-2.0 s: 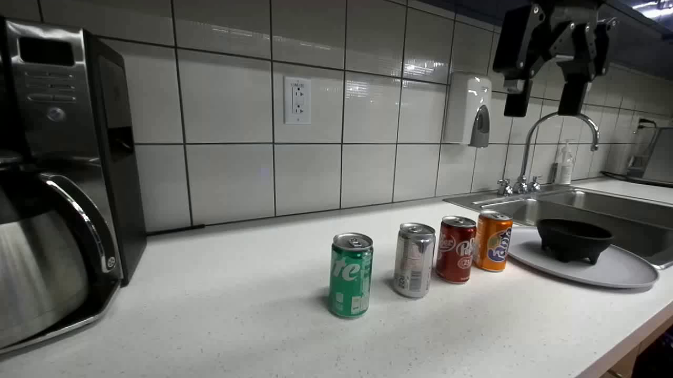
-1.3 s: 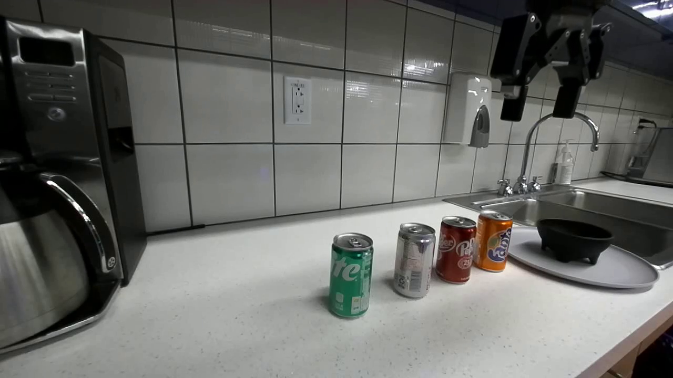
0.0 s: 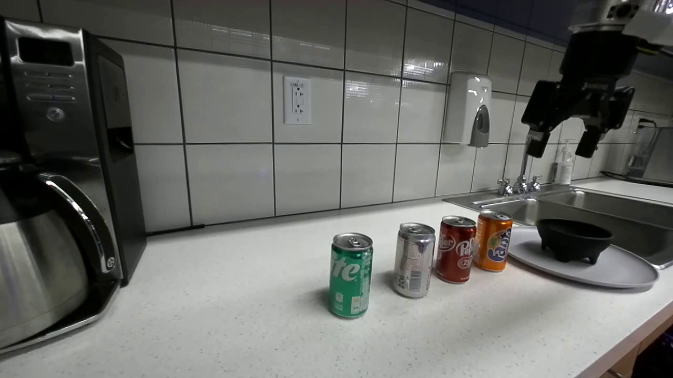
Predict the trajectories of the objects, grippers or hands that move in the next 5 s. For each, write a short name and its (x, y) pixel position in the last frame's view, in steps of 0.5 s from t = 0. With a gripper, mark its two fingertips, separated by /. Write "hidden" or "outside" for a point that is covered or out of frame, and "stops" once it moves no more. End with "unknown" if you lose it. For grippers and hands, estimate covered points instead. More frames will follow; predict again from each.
black footed bowl: (574, 240) (574, 240) (574, 240) (574, 240) (574, 240) (574, 240) (574, 240) (575, 240) (573, 235) (561, 221) (525, 198)
gripper: (579, 155)/(537, 157) (578, 175)/(535, 176) (578, 189)/(534, 189) (581, 204)/(536, 203) (578, 214)/(534, 212) (572, 224)/(529, 223) (565, 234)/(526, 233) (551, 236)/(536, 236) (545, 229)/(541, 229) (534, 217)/(530, 217) (499, 196)/(496, 196)

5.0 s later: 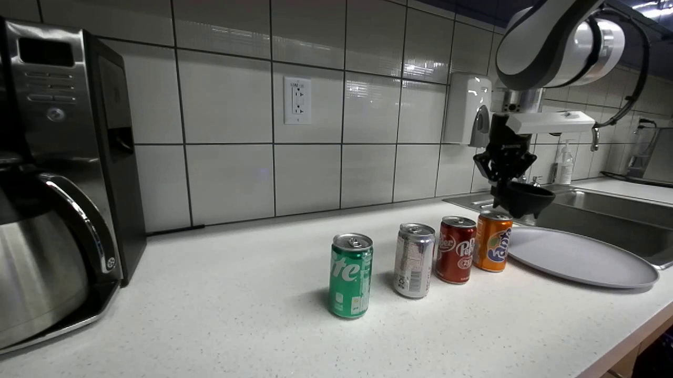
black footed bowl: (525, 198) (494, 191) (475, 196) (469, 198) (469, 203) (470, 214) stops
gripper: (499, 196)/(496, 196) (472, 189)/(469, 189) (456, 196)/(453, 196) (450, 198)/(447, 198) (449, 198)/(447, 199) (451, 215)/(448, 216) (456, 213)/(442, 216) (455, 194)/(427, 200) (458, 188)/(428, 193) (477, 195)/(445, 200) (495, 207)/(458, 210)

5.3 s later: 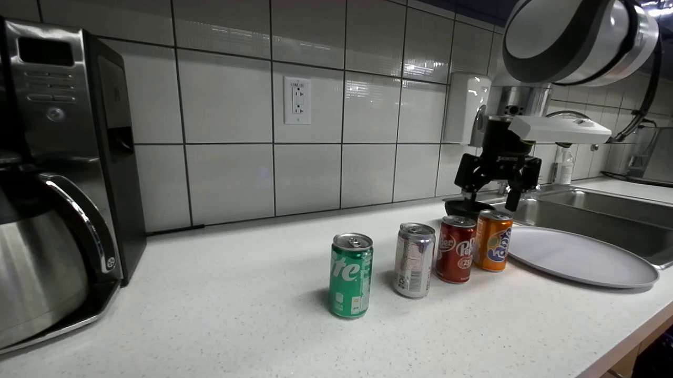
orange Fanta can: (492, 242) (492, 242) (492, 242) (492, 242) (492, 242) (492, 242) (492, 242) (492, 242) (492, 242) (495, 233) (497, 223)
gripper: (508, 210)/(470, 212) (520, 212)/(481, 214) (521, 214)/(482, 216) (521, 216)/(482, 218) (521, 217)/(482, 219) (522, 222)/(484, 225) (519, 224)/(481, 228) (511, 225)/(474, 228) (502, 230)/(477, 233) (502, 229)/(477, 232) (501, 217)/(475, 219)

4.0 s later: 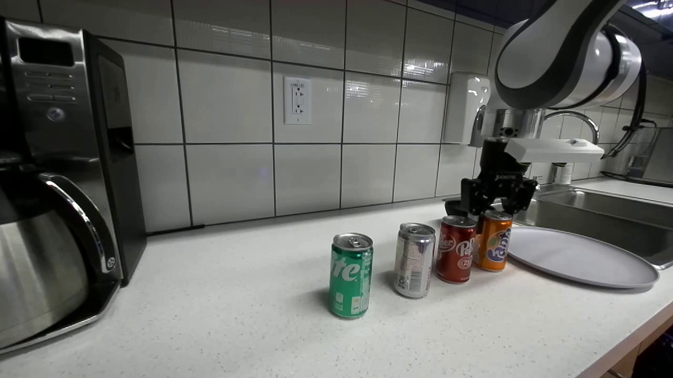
orange Fanta can: (492, 242) (495, 233) (497, 223) (504, 215) (530, 213) (555, 212) (574, 213) (582, 215) (583, 218) (584, 221) (584, 226)
gripper: (502, 230)/(477, 233) (502, 229)/(477, 232) (501, 217)/(475, 219) (516, 206)/(489, 206) (544, 204)/(515, 203) (570, 205)/(539, 203) (590, 206)/(558, 203) (600, 209)/(567, 205) (600, 214)/(567, 210) (602, 217)/(569, 213) (608, 213)/(562, 207)

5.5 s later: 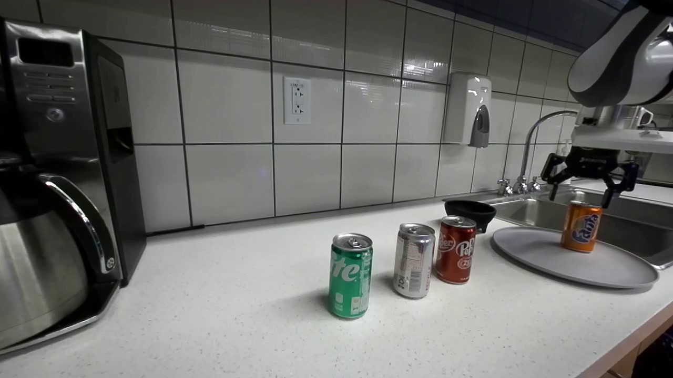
gripper: (602, 206)/(554, 201) (585, 200)/(539, 196) (561, 194)/(517, 192) (533, 196)/(491, 195) (507, 198)/(466, 198) (494, 201)/(453, 201) (494, 201)/(453, 201) (488, 201)/(448, 201) (466, 201)/(430, 199) (448, 202)/(413, 200) (445, 208)/(409, 205)

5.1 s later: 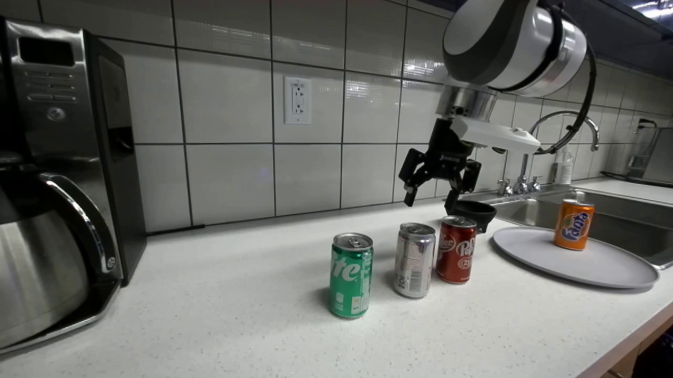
red Dr Pepper can: (455, 250) (455, 250) (455, 250) (455, 250) (455, 252) (455, 252) (457, 243) (467, 230) (486, 213) (507, 198) (520, 198)
gripper: (446, 209)/(410, 206) (454, 220)/(417, 218) (458, 223)/(421, 223) (456, 228)/(418, 230) (464, 237)/(421, 240) (470, 240)/(434, 242) (475, 240)/(444, 242) (478, 212)/(448, 213) (498, 194)/(469, 193) (524, 191)/(495, 189) (543, 192)/(513, 190)

